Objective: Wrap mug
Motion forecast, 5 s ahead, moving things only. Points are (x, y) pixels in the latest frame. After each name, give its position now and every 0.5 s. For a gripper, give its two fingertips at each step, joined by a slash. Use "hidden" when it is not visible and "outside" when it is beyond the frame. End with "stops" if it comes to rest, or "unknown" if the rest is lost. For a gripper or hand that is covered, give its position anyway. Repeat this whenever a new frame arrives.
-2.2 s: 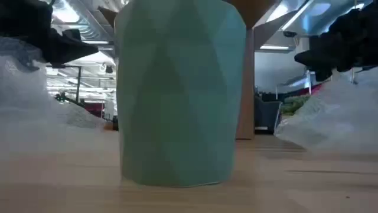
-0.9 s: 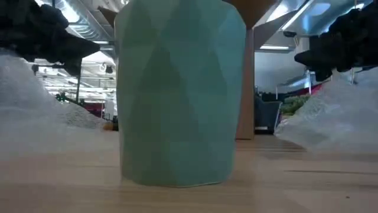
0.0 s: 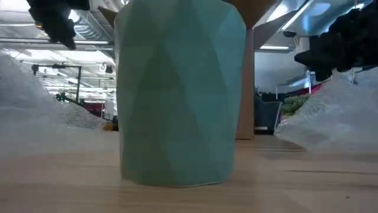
bubble wrap sheet: (32, 111) (32, 111) (32, 111) (42, 96) (51, 80) (57, 70) (58, 69) (60, 67) stops
left gripper: (74, 49)/(54, 41) (43, 47)/(28, 44) (11, 41)/(1, 45) (32, 33)/(25, 34) (54, 24)/(48, 23) (67, 18)/(63, 17) outside outside outside outside outside
right gripper: (295, 57)/(297, 60) (295, 57)/(297, 60) (295, 57)/(297, 60) (295, 57)/(297, 60) (295, 57)/(297, 60) (294, 53)/(297, 55) (293, 41)/(295, 43) (291, 28)/(294, 31) (277, 28)/(277, 29) (254, 35)/(251, 33) (232, 43)/(224, 38)

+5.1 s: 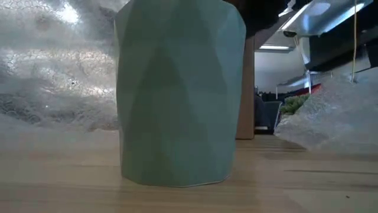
green faceted mug: (179, 90) (179, 90) (179, 90) (179, 90) (176, 90) (173, 90) (171, 90) (154, 90) stops
blue and white patterned mug: hidden hidden (233, 109) (259, 112) (255, 112) (252, 113) (248, 113) (248, 113) (259, 113) (263, 114) (263, 114)
bubble wrap sheet: (60, 66) (60, 66) (60, 66) (60, 66) (60, 66) (60, 66) (60, 66) (60, 66) (74, 71) (80, 75) (78, 77)
right gripper: (227, 44)/(219, 38) (227, 92)/(216, 86) (243, 101)/(236, 96) (276, 107)/(270, 101) (256, 110)/(249, 104) (236, 113)/(228, 106) (216, 115)/(207, 109) (192, 130)/(183, 124) (221, 129)/(215, 125) (224, 128)/(218, 124) (210, 130)/(204, 127)

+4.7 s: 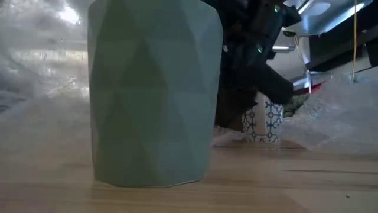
bubble wrap sheet: (80, 77) (77, 77) (74, 77) (71, 77) (68, 77) (68, 93) (68, 96) (68, 101) (66, 115) stops
left gripper: outside outside outside outside outside outside (84, 58)/(89, 54) (92, 78)/(96, 75) (97, 95)/(102, 91) stops
right gripper: (217, 127)/(211, 123) (206, 133)/(200, 129) (195, 135)/(189, 131) (194, 135)/(188, 131) (194, 134)/(188, 131) (194, 134)/(188, 131) (194, 134)/(188, 130) (195, 133)/(183, 129) (189, 83)/(168, 77) (186, 41)/(162, 36) (183, 53)/(159, 47)

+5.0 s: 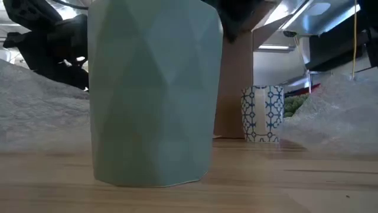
green faceted mug: (154, 90) (154, 90) (154, 90) (157, 91) (189, 95) (194, 95) (197, 93) (210, 90) (217, 81) (220, 70) (214, 102)
bubble wrap sheet: (66, 115) (66, 116) (64, 104) (62, 99) (61, 102) (61, 106) (61, 109) (62, 119) (65, 129) (70, 138) (70, 139)
left gripper: (97, 96)/(102, 92) (96, 103)/(100, 98) (87, 101)/(92, 98) (81, 68)/(87, 65) (79, 66)/(85, 63) (77, 67)/(83, 64) (72, 76)/(78, 72) (68, 85)/(74, 82) (66, 94)/(72, 91) (65, 102)/(71, 99) (64, 104)/(70, 101)
right gripper: (183, 53)/(159, 47) (183, 68)/(159, 62) (180, 68)/(162, 62) (177, 47)/(165, 44) (198, 41)/(189, 41) (204, 38)/(195, 38) (207, 36)/(198, 36) (219, 44)/(211, 44) (227, 44)/(219, 44) (233, 38)/(226, 38) (232, 74)/(224, 74)

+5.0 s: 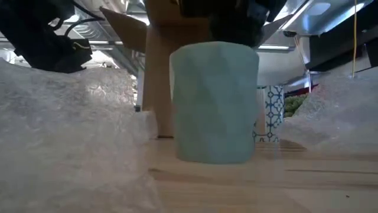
green faceted mug: (214, 102) (238, 101) (152, 3) (113, 29) (74, 54) (53, 88) (42, 100) (40, 102) stops
bubble wrap sheet: (70, 139) (70, 139) (70, 139) (70, 139) (70, 139) (71, 136) (71, 136) (71, 136) (71, 136) (72, 129) (76, 107)
left gripper: (64, 104)/(70, 101) (64, 105)/(70, 102) (60, 104)/(66, 102) (39, 84)/(51, 73) (18, 63)/(36, 44) (29, 37)/(34, 36) (32, 36)/(38, 34) (43, 32)/(49, 29) (46, 38)/(52, 35) (48, 40)/(54, 38) (44, 33)/(50, 30)
right gripper: (232, 74)/(224, 74) (229, 74)/(221, 74) outside outside (77, 52)/(80, 43) (63, 78)/(68, 68) (67, 79)/(70, 67) (112, 47)/(103, 31) (195, 78)/(175, 79) (104, 75)/(83, 52) (56, 24)/(46, 14)

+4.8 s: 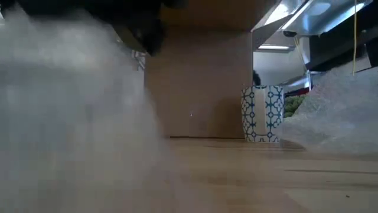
bubble wrap sheet: (77, 114) (74, 97) (72, 83) (71, 81) (71, 83) (76, 101) (77, 121) (77, 142) (73, 125) (66, 82) (66, 75)
left gripper: (44, 33)/(50, 30) outside outside outside (23, 17)/(29, 14) (15, 15)/(21, 11) (21, 13)/(27, 9) (30, 11)/(36, 8) outside outside outside
right gripper: (50, 28)/(38, 17) (64, 19)/(58, 10) (74, 10)/(72, 4) (76, 7)/(70, 2) (80, 5)/(70, 1) outside outside (113, 185)/(89, 154) (96, 125)/(78, 104) (68, 27)/(60, 19) (81, 28)/(76, 23)

